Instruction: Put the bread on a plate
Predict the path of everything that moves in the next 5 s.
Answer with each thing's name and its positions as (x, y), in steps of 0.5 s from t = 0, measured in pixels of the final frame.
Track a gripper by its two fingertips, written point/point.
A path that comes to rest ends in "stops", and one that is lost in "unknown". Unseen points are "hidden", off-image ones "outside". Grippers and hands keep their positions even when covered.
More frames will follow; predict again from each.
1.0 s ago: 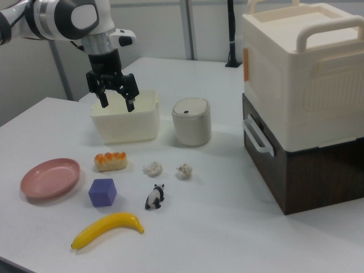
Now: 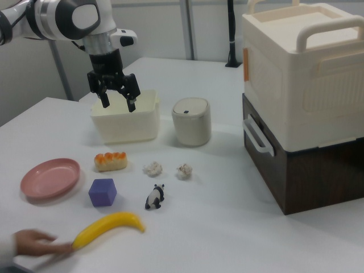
yellow banana: (108, 225) (127, 217) stops
bread loaf with orange top: (110, 162) (110, 162) (110, 162) (110, 162) (110, 162) (110, 162) (111, 161) (111, 160) (105, 157) (90, 153) (65, 155)
robot gripper: (106, 106)/(132, 111) (106, 106)/(132, 111) (102, 105)/(126, 110) (99, 104)/(121, 111) (105, 118)/(120, 128) (111, 133)/(118, 144) (111, 143)/(116, 154) (109, 151)/(113, 162) (102, 152)/(107, 161) (86, 149)/(93, 157) (61, 152)/(69, 158)

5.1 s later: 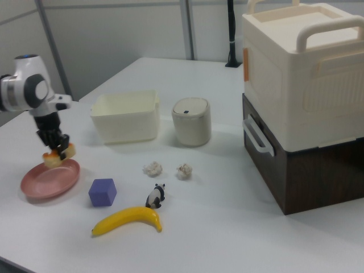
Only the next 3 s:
bread loaf with orange top: (59, 155) (51, 166) (45, 176) stops
robot gripper: (55, 152)/(63, 159) (44, 160)/(58, 165) (40, 163)/(59, 167) (66, 147)/(87, 152) (92, 131)/(115, 136) (98, 123)/(122, 129) (99, 118)/(122, 125)

